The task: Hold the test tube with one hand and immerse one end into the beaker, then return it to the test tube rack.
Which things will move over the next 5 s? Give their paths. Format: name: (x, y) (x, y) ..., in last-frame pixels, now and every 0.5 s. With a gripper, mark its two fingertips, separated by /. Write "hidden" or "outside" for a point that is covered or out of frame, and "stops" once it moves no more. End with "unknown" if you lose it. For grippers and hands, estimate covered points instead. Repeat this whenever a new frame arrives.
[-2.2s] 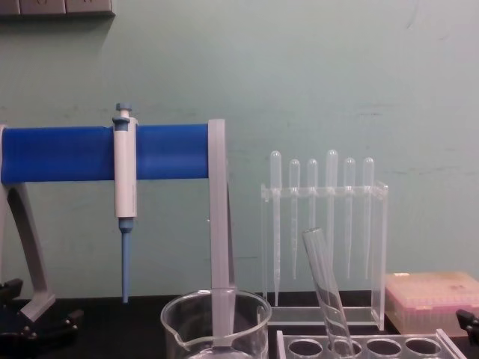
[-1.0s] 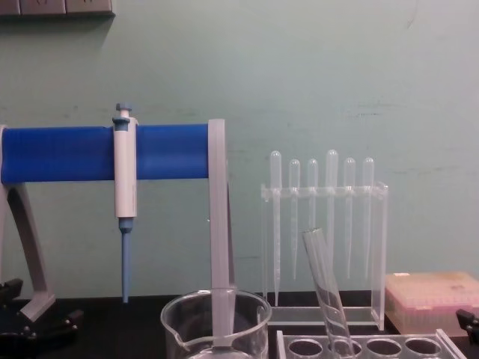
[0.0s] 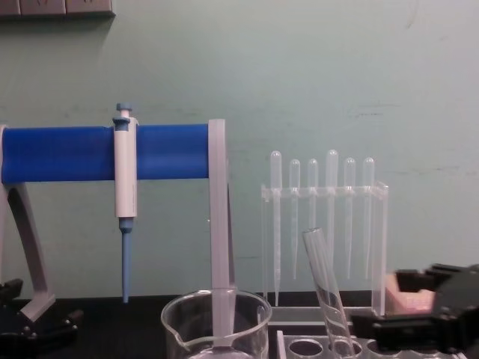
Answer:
glass test tube: (337, 329) (337, 329) (337, 329) (342, 288) (349, 236) (352, 215) stops
robot's right gripper: (360, 332)/(400, 288) (306, 309)/(348, 271) (298, 304)/(333, 278) (309, 288)/(323, 278) (332, 197)/(344, 194) (336, 159)/(348, 156) (336, 162)/(347, 159) stops

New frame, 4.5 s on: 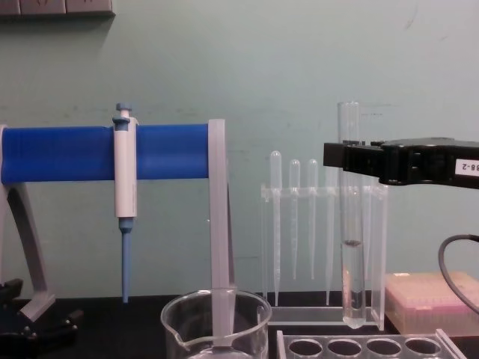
glass test tube: (351, 215) (351, 215) (351, 215) (351, 215) (351, 215) (317, 187) (233, 188) (216, 270) (216, 285) (217, 301) (217, 313)
robot's right gripper: (335, 163)/(347, 160) (335, 163)/(347, 160) (335, 163)/(347, 160) (335, 163)/(347, 160) (335, 163)/(347, 160) (299, 134)/(311, 132) (216, 144)/(228, 142) (199, 221)/(211, 216) (198, 266)/(210, 260) stops

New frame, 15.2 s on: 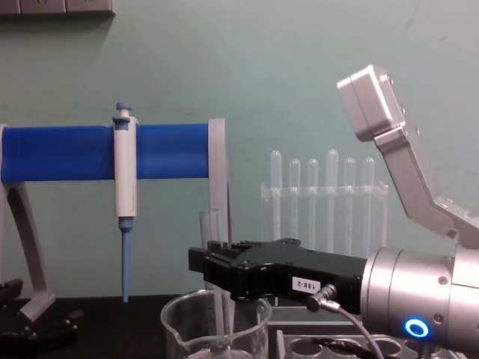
glass test tube: (217, 313) (217, 313) (208, 218) (259, 225) (309, 232) (349, 244) (344, 276) (339, 305) (338, 324) (339, 329) (339, 329)
robot's right gripper: (200, 265)/(212, 259) (200, 265)/(212, 259) (192, 164)/(205, 161) (243, 91)/(256, 90) (317, 146)/(330, 143) (333, 193)/(346, 189) (327, 219)/(339, 215) (317, 257)/(329, 251) (308, 278)/(328, 265) (371, 312)/(415, 286) outside

